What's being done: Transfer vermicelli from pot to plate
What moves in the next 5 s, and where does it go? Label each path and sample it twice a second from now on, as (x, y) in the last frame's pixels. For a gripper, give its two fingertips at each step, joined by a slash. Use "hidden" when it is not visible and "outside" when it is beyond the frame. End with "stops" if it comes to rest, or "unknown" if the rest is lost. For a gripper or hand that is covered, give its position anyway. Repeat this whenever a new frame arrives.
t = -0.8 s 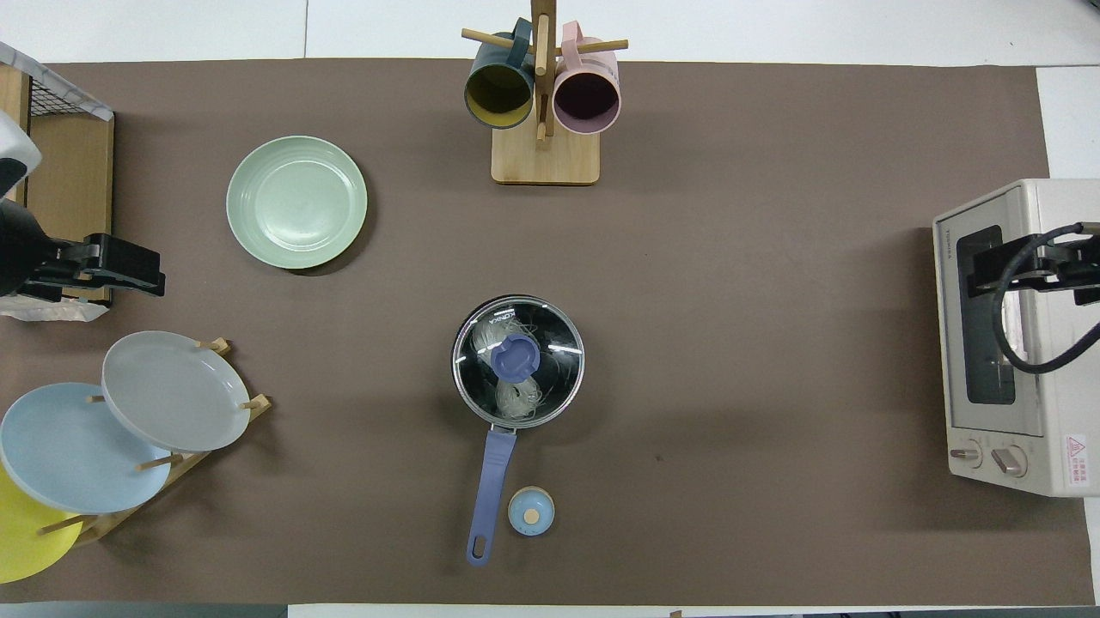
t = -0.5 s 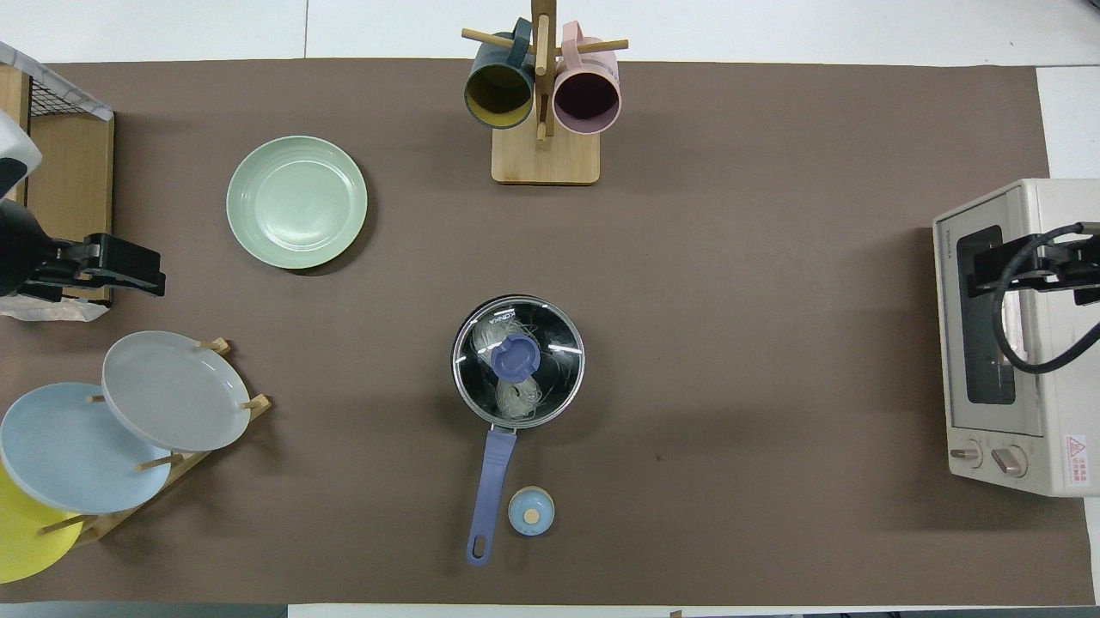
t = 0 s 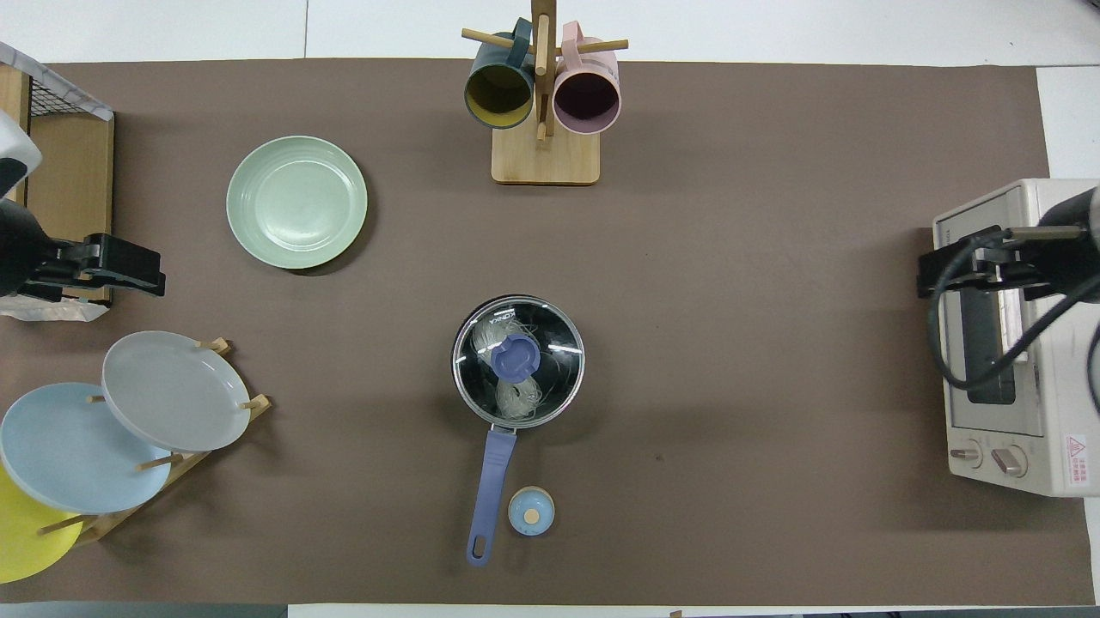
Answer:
glass lid with blue knob: (517, 359) (517, 359) (517, 359) hidden hidden (517, 359) (517, 359) (523, 351) (604, 292) (733, 246) (837, 238)
robot's left gripper: (151, 283)/(53, 289) (151, 283)/(53, 289) (151, 283)/(53, 289) (151, 283)/(53, 289) (151, 283)/(53, 289) (151, 283)/(53, 289) (151, 283)/(53, 289) (151, 283)/(53, 289) (152, 283)/(54, 289) (328, 285)/(238, 295) (516, 327)/(447, 332)
robot's right gripper: (1030, 289)/(930, 287) (834, 291)/(740, 286) (639, 292)/(556, 287) (558, 328)/(479, 326) (547, 351)/(476, 352) (547, 366)/(477, 371) (540, 367)/(494, 373) (543, 362)/(497, 368) (605, 311)/(554, 318) (786, 241)/(732, 251) (907, 228)/(858, 238)

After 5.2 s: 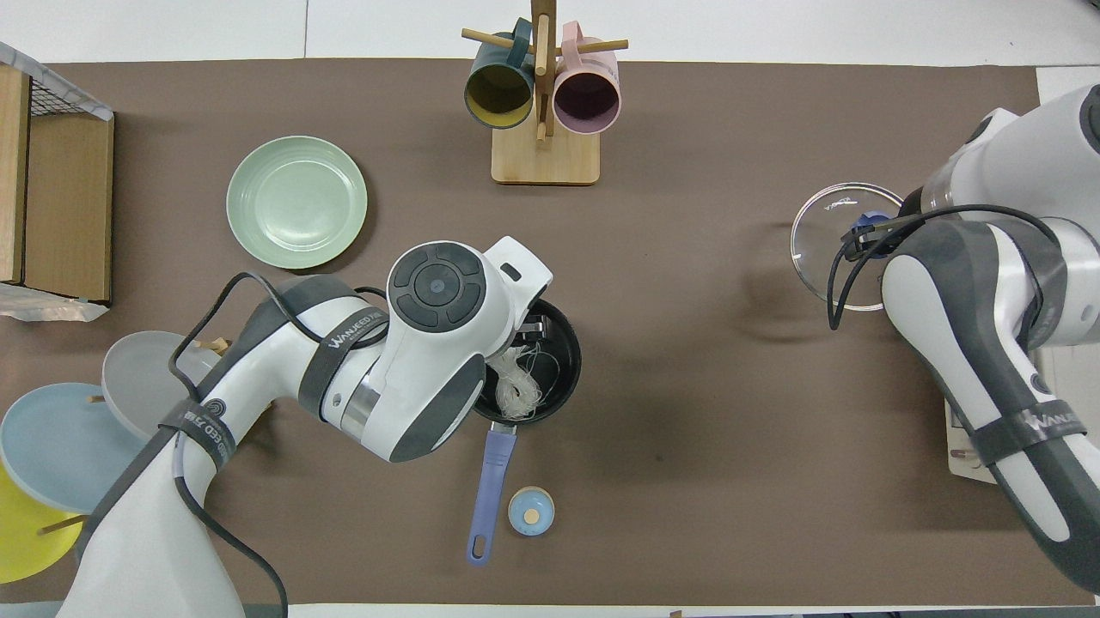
glass lid with blue knob: (856, 245) (840, 277) (829, 293) (821, 301) stops
white vermicelli bundle: (511, 362) (511, 362) (511, 362) (508, 360) (444, 330) (296, 222) (287, 205) stops
robot's left gripper: (524, 334)/(458, 338) (546, 353)/(483, 357) (552, 359)/(494, 361) (519, 349)/(504, 350) (436, 308)/(422, 310) (270, 199)/(258, 204) (273, 185)/(262, 187) (286, 183)/(263, 185) (236, 173)/(164, 183) (161, 262)/(68, 271) (172, 285)/(79, 294)
robot's right gripper: (899, 243)/(852, 252) (877, 278)/(833, 285) (870, 293)/(827, 299) (858, 302)/(816, 308) (854, 310)/(813, 316) (849, 313)/(818, 317) (869, 306)/(806, 315) (886, 286)/(818, 296) (974, 278)/(891, 288) (1058, 318)/(962, 326) (1066, 286)/(969, 292)

